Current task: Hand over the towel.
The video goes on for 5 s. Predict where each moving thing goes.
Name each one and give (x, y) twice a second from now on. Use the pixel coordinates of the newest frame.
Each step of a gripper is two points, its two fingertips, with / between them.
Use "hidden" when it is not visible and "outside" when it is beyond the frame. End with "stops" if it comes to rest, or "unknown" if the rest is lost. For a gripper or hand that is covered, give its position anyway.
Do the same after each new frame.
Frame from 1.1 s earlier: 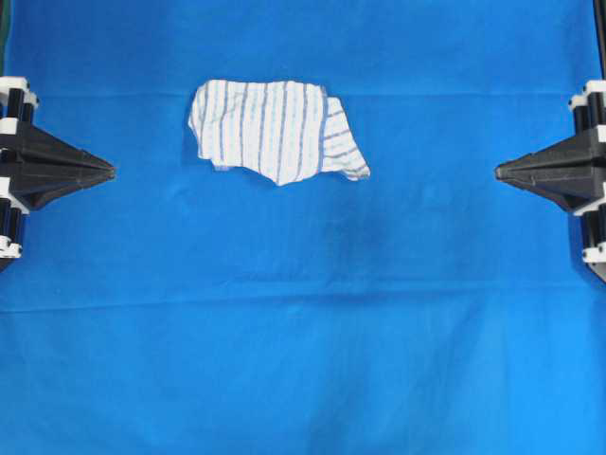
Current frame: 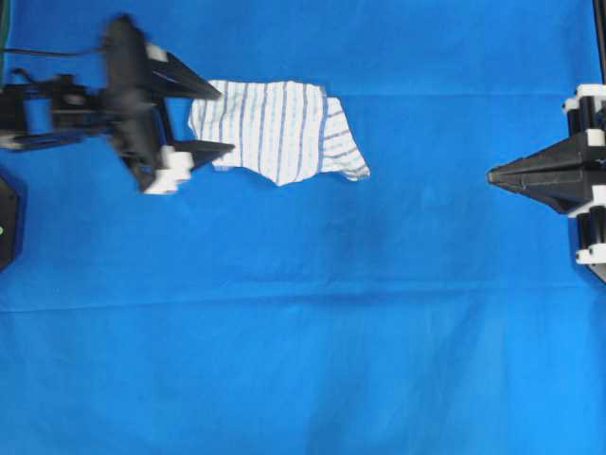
white towel with blue stripes: (275, 131) (270, 130) (267, 122) (268, 105) (308, 129) (317, 131) (299, 133) (276, 136) (269, 140) (287, 137) (299, 145)
robot's left gripper: (224, 82)/(241, 148) (232, 117)/(250, 170) (238, 134)/(242, 145) (251, 77)/(254, 89) (286, 93)/(288, 107) (289, 97)/(291, 111) (290, 106)/(292, 119) (290, 109)/(292, 123) (291, 115)/(292, 129) (292, 95)/(296, 123) (240, 87)/(245, 170)
robot's right gripper: (483, 203)/(481, 181) (477, 206)/(475, 183) (474, 207)/(472, 185) (474, 207)/(472, 185) (472, 207)/(470, 185) (467, 198)/(465, 172) (395, 188)/(401, 106) (273, 184)/(280, 106) (266, 165)/(269, 136) (272, 161)/(274, 132) (362, 163)/(364, 133)

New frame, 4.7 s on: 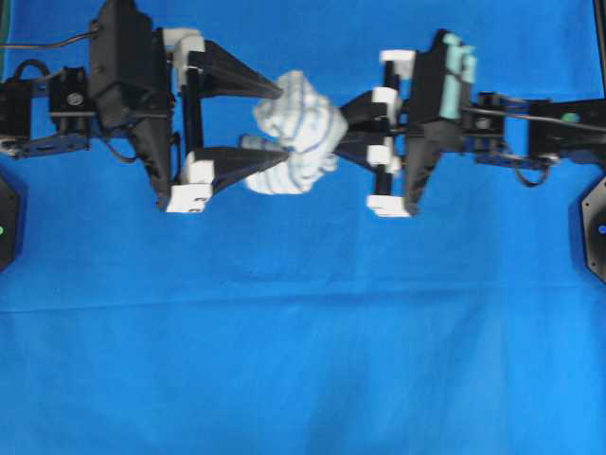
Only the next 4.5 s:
white towel with blue stripes: (297, 135) (300, 151) (303, 167) (306, 183) stops
robot's left gripper: (282, 79)/(290, 151) (220, 85)/(224, 169) (215, 84)/(218, 169) (215, 84)/(218, 170) (217, 90)/(219, 176) (217, 91)/(218, 177) (217, 96)/(218, 182) (215, 99)/(216, 184) (143, 105)/(140, 190) (48, 130)/(40, 209)
robot's right gripper: (293, 163)/(296, 134) (384, 162)/(386, 132) (369, 168)/(371, 139) (322, 197)/(324, 174) (323, 208)/(325, 186) (313, 213)/(321, 152) (376, 179)/(382, 97) (420, 190)/(423, 105) (476, 190)/(479, 104) (540, 208)/(541, 129)

